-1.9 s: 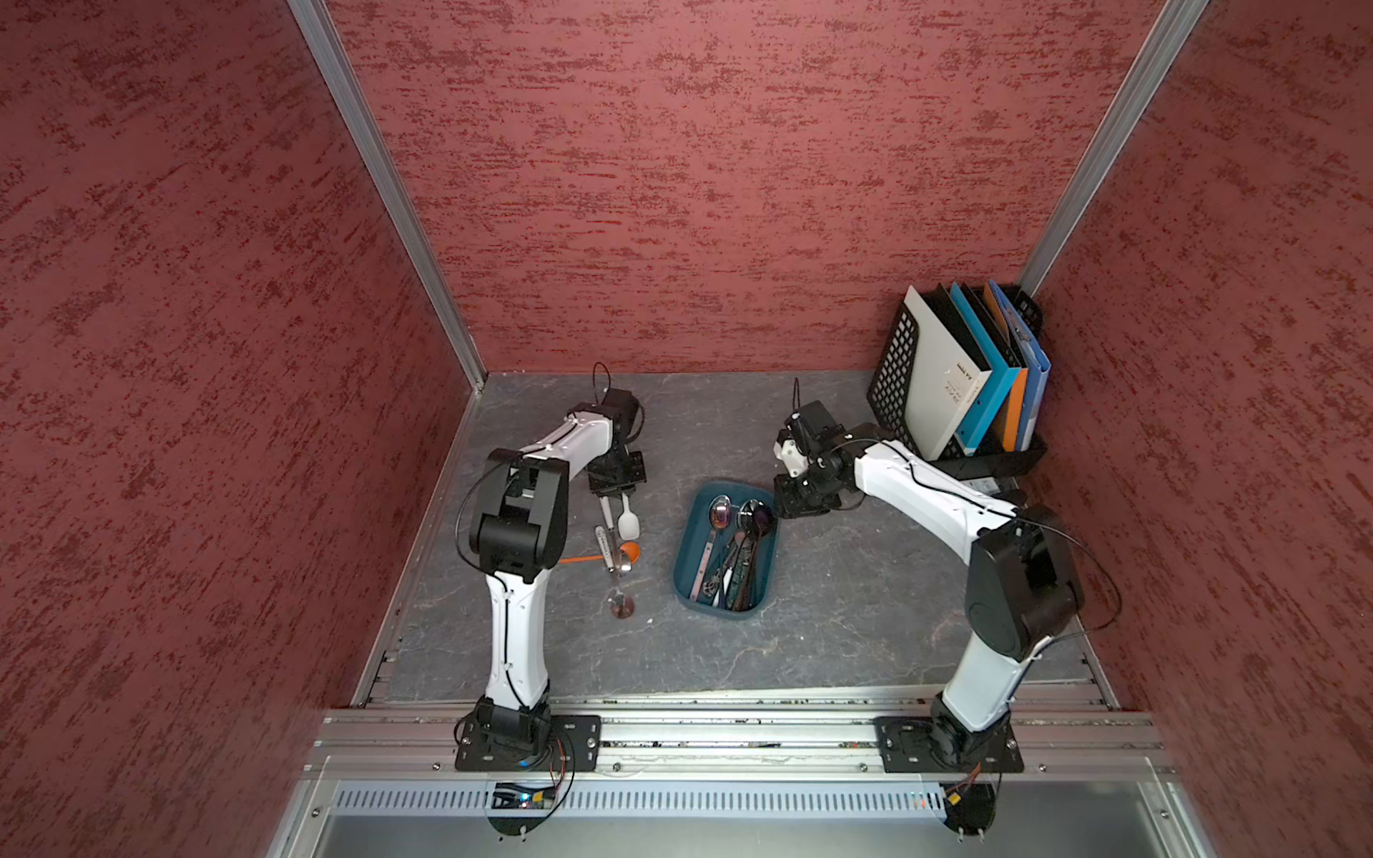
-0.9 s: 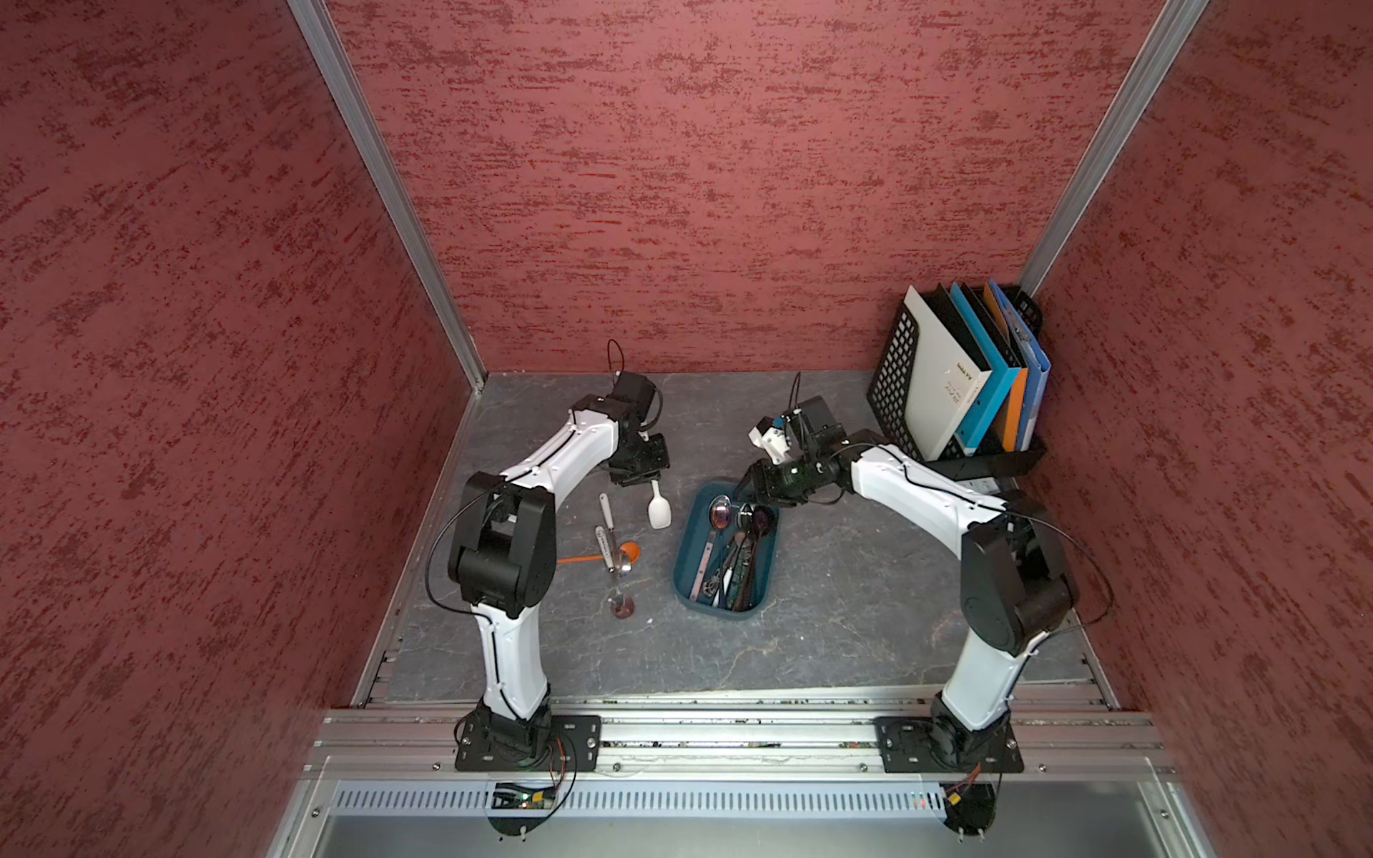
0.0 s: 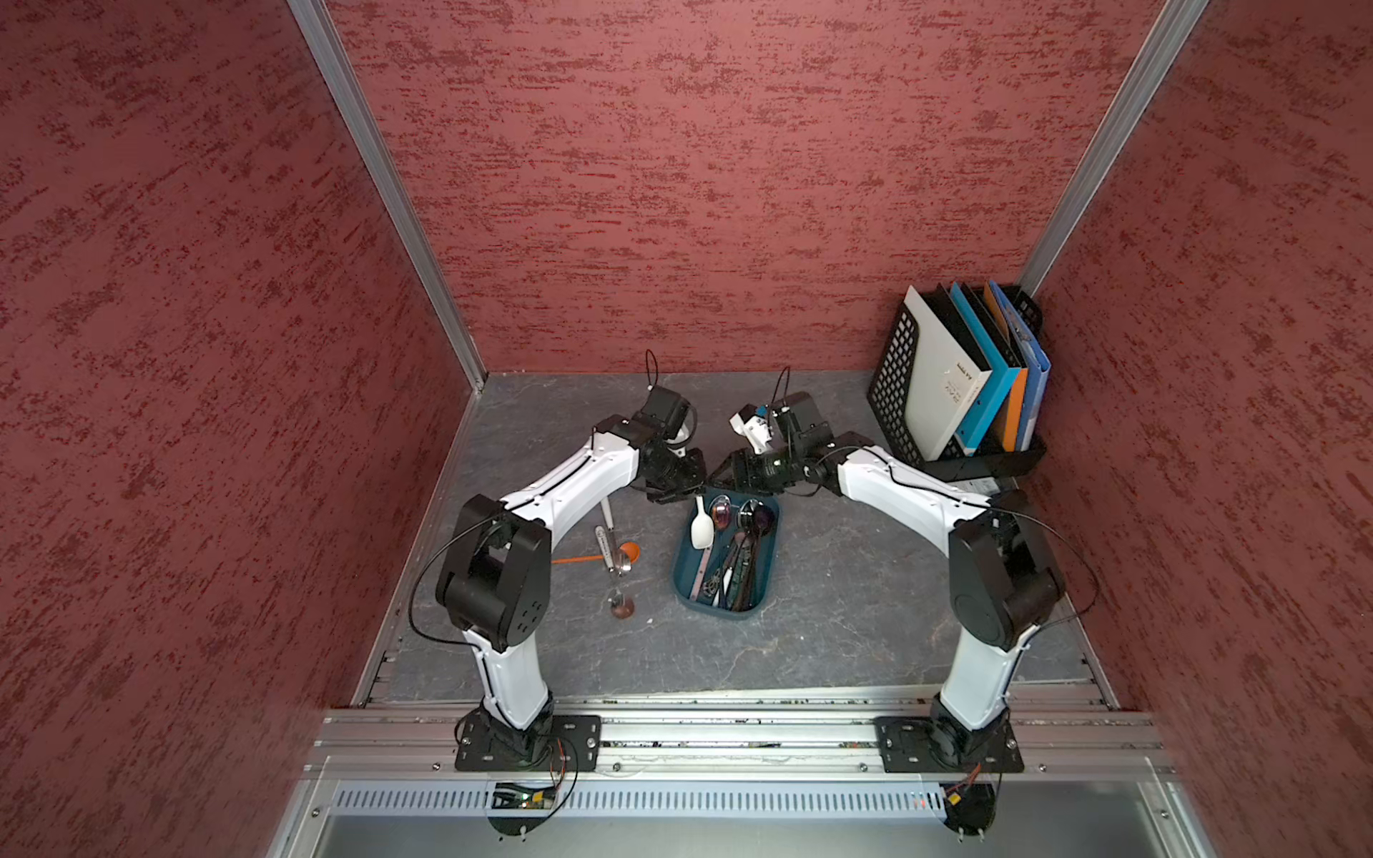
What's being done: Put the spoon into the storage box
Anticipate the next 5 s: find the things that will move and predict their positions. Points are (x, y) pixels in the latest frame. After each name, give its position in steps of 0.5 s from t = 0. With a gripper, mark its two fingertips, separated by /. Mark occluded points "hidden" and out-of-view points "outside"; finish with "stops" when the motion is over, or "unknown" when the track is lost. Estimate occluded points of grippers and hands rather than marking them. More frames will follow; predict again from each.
white plastic spoon: (701, 519) (712, 528) (714, 529) (720, 528) (724, 529) (741, 533) (755, 546) (757, 554) (757, 558) (759, 558) hidden
robot's left gripper: (700, 493)/(704, 492) (712, 498)/(716, 496) (709, 504)/(713, 502) (718, 500)/(722, 498) (718, 501)/(727, 497) (675, 491)/(707, 501) (713, 518)/(722, 552) (739, 526)/(738, 558) (758, 543)/(752, 567) (761, 550)/(759, 555) (763, 550)/(762, 554)
robot's right gripper: (710, 481)/(725, 484) (708, 482)/(723, 488) (712, 467)/(725, 474) (706, 474)/(715, 481) (704, 475)/(705, 476) (710, 490)/(711, 491) (719, 504)/(719, 505) (724, 523)/(725, 524) (713, 540)/(714, 541) stops

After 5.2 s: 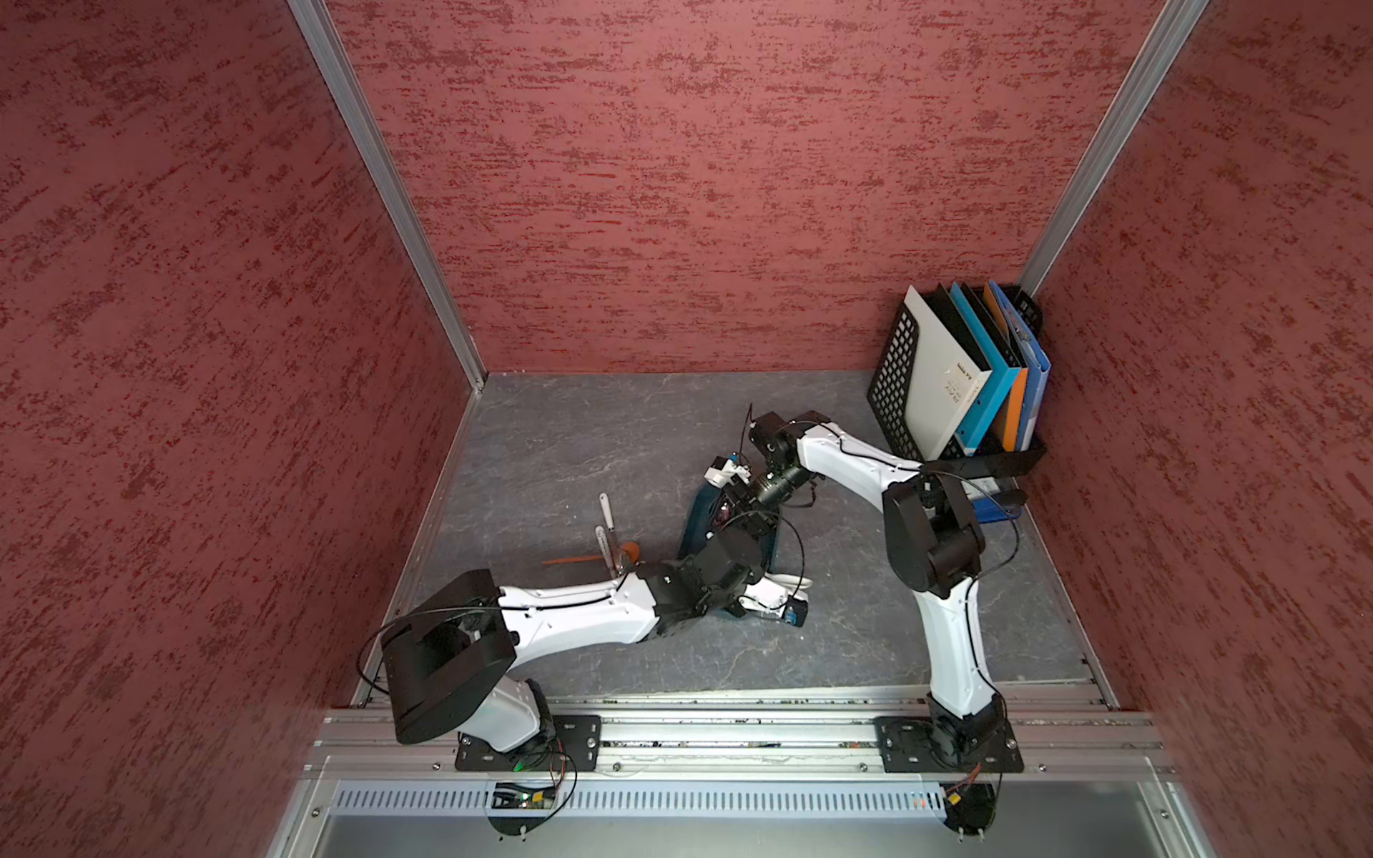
robot's left gripper: (765, 562)/(765, 563) (753, 571)/(752, 573) (731, 555)/(732, 557) (718, 540)/(719, 541) (704, 547)/(706, 549) (697, 545)/(705, 550) (697, 537)/(711, 545) (622, 535)/(641, 535) (598, 567)/(617, 560) stops
robot's right gripper: (707, 532)/(718, 542) (715, 489)/(728, 502) (779, 459)/(794, 471) (819, 477)/(836, 490) (820, 488)/(838, 500) (823, 489)/(841, 500) (825, 490)/(844, 501) (820, 489)/(840, 499) (797, 495)/(817, 503) stops

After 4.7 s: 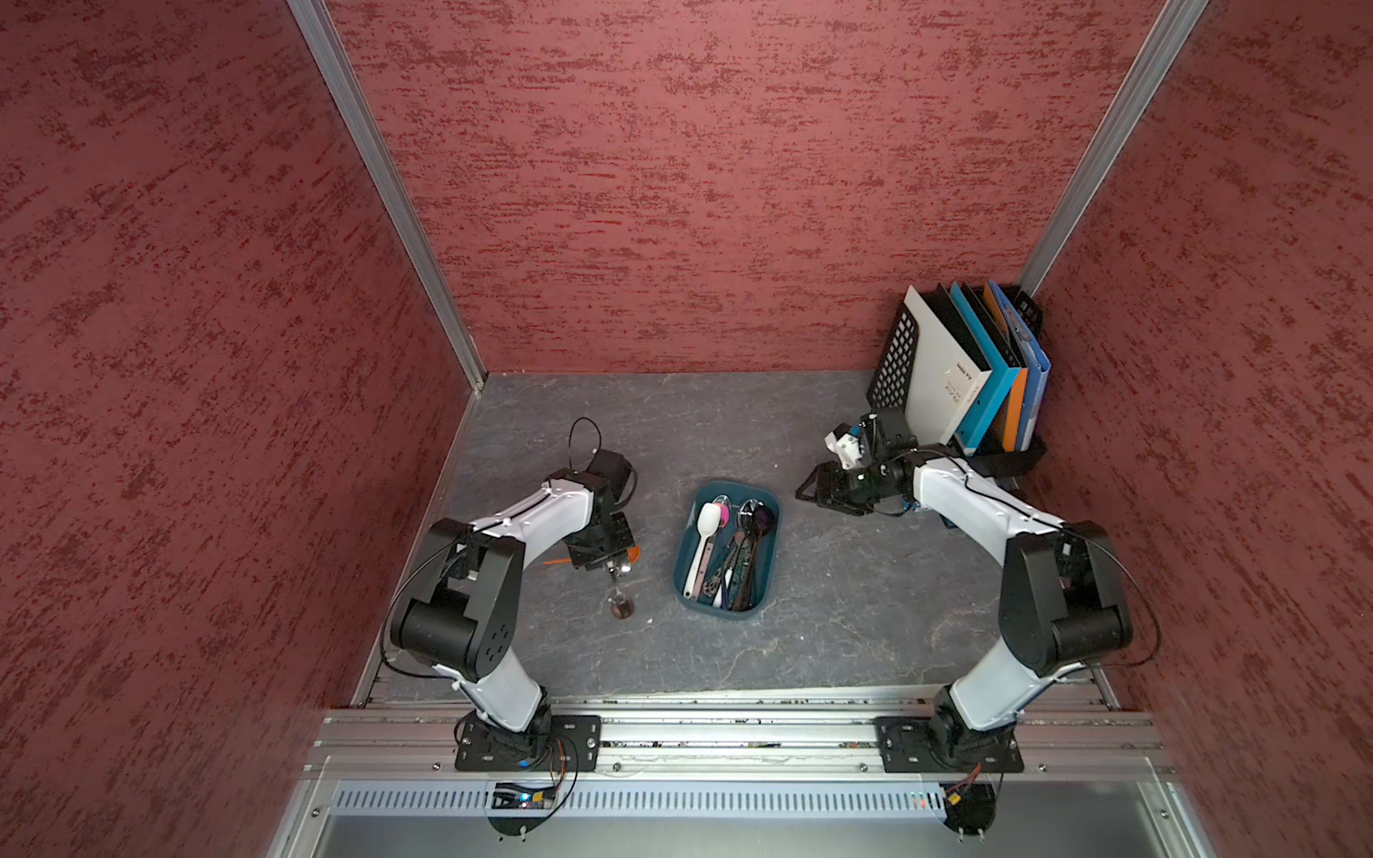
all-metal spoon: (611, 575) (610, 578) (613, 576) (655, 539) (684, 530) (707, 530) (723, 530) (729, 530) (734, 532) (737, 536) (748, 547)
robot's left gripper: (601, 563)/(614, 558) (601, 569)/(609, 566) (605, 565)/(610, 564) (646, 512)/(652, 511) (705, 513)/(710, 512) (726, 515)/(731, 513) (729, 517)/(734, 514) (728, 519)/(733, 517) (727, 520)/(734, 516) (695, 506)/(729, 506) (715, 511)/(729, 545)
robot's right gripper: (796, 495)/(817, 503) (795, 492)/(815, 499) (792, 486)/(812, 492) (752, 495)/(770, 500) (724, 497)/(741, 502) (718, 486)/(733, 492) (716, 487)/(724, 492) (713, 495)/(719, 499) (713, 497)/(716, 498) (708, 492)/(711, 494) (718, 519)/(721, 521)

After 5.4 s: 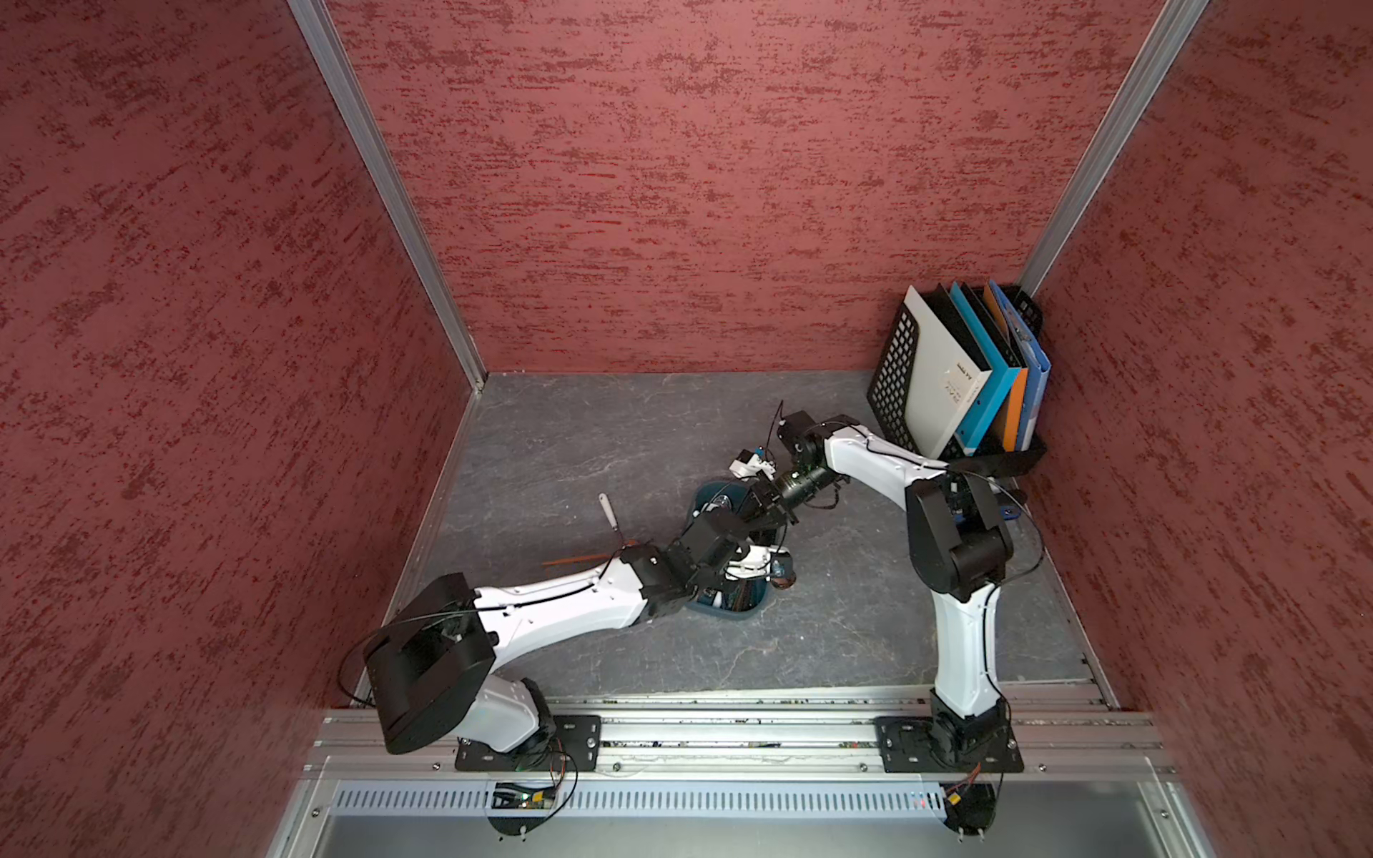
robot's left gripper: (740, 523)/(740, 557) (758, 522)/(754, 548) (758, 526)/(755, 548) (762, 537)/(757, 565) (770, 576)/(760, 608) (760, 562)/(751, 594) (770, 563)/(768, 568) (765, 582)/(763, 586) (752, 568)/(752, 572) (738, 548)/(739, 553) (729, 529)/(732, 533)
robot's right gripper: (729, 530)/(731, 532) (731, 540)/(734, 542) (732, 541)/(735, 543) (734, 553)/(736, 555) (726, 548)/(728, 550) (726, 549)/(728, 551) (725, 552)/(728, 554) (716, 532)/(728, 545) (722, 499)/(737, 510) (760, 467)/(778, 479) (799, 467)/(819, 480)

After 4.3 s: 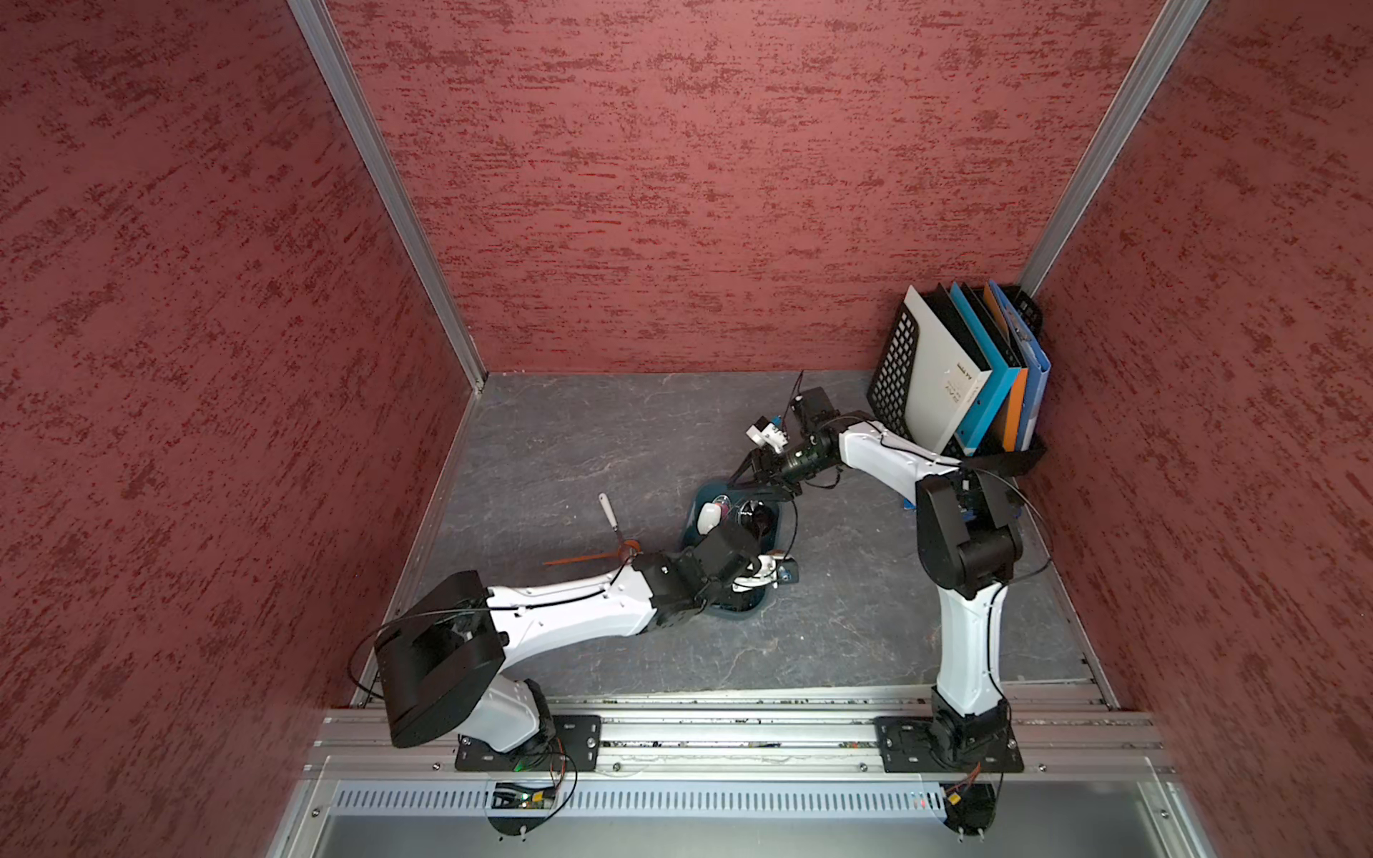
white-handled metal spoon: (620, 532) hidden hidden hidden hidden (620, 532) (620, 532) (620, 532) (620, 534) (618, 519) (641, 507)
robot's left gripper: (741, 552)/(742, 557) (732, 541)/(734, 545) (717, 543)/(720, 546) (705, 553)/(714, 558) (695, 548)/(712, 555) (604, 525)/(626, 522) (582, 523)/(609, 521) (601, 524)/(621, 519) (614, 521)/(619, 519) (611, 502)/(616, 500) (621, 493)/(625, 489)
robot's right gripper: (730, 486)/(747, 496) (792, 457)/(812, 470) (806, 483)/(827, 494) (812, 492)/(834, 501) (812, 494)/(835, 502) (813, 496)/(836, 505) (812, 497)/(835, 505) (811, 500)/(834, 508) (810, 500)/(833, 508) (791, 497)/(812, 503) (749, 494)/(769, 501)

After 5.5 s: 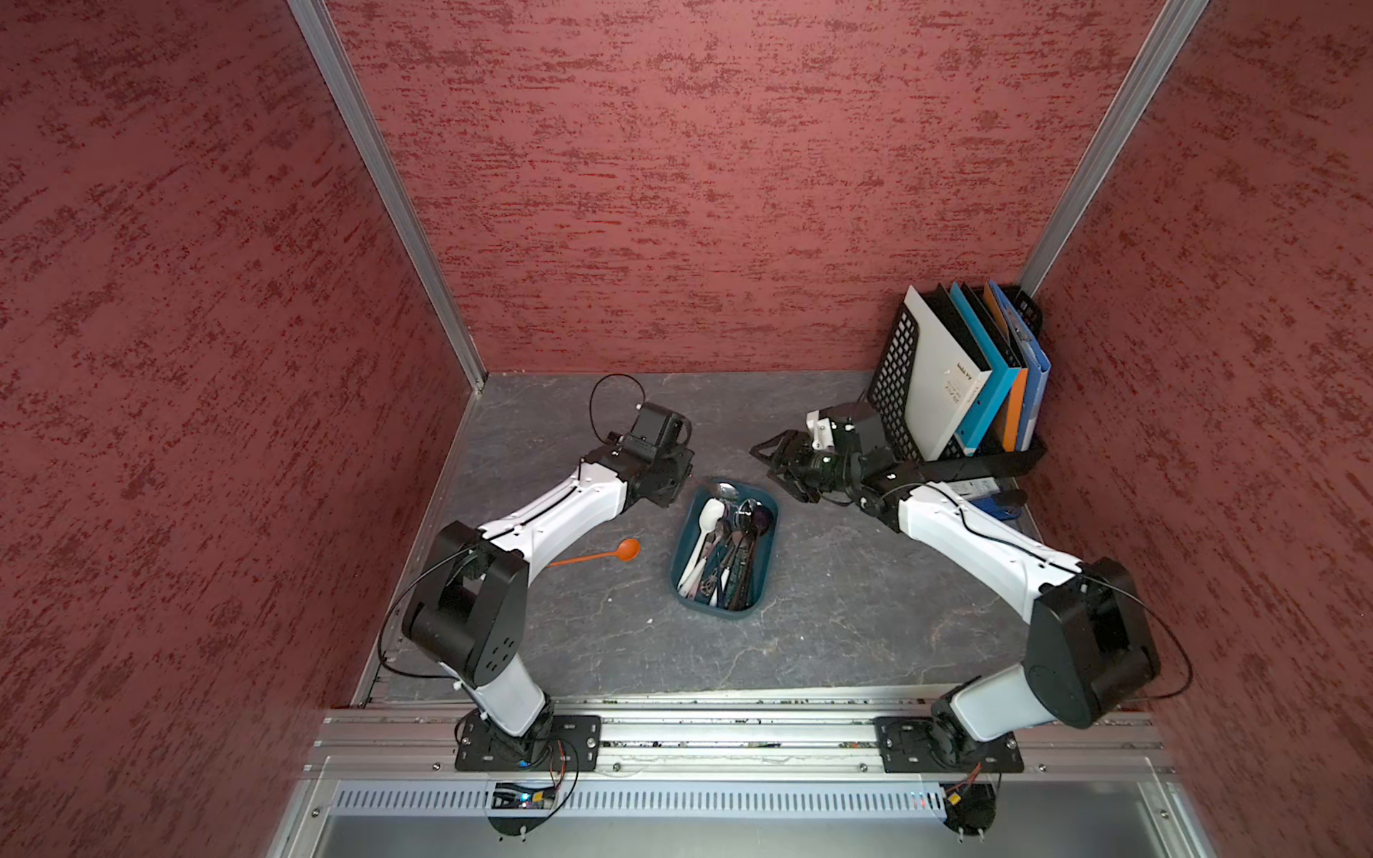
white-handled metal spoon: (704, 483) (726, 476) (740, 476) (744, 478) hidden hidden (754, 477) (749, 489) (729, 527) (726, 552) (722, 561)
robot's left gripper: (680, 472)/(683, 467) (706, 467)/(707, 462) (728, 464)/(728, 459) (740, 466)/(740, 460) (748, 469)/(748, 464) (748, 485)/(750, 460) (720, 480)/(731, 447) (608, 456)/(632, 429) (566, 526)/(595, 500) (565, 570)/(592, 540) (563, 582)/(588, 550)
robot's right gripper: (750, 452)/(766, 473) (749, 461)/(763, 484) (746, 459)/(761, 481) (752, 456)/(766, 475) (758, 458)/(763, 467) (762, 457)/(763, 459) (773, 465)/(775, 467) (746, 459)/(748, 460) (719, 530)/(722, 531) (719, 553)/(722, 554) (710, 554)/(722, 559)

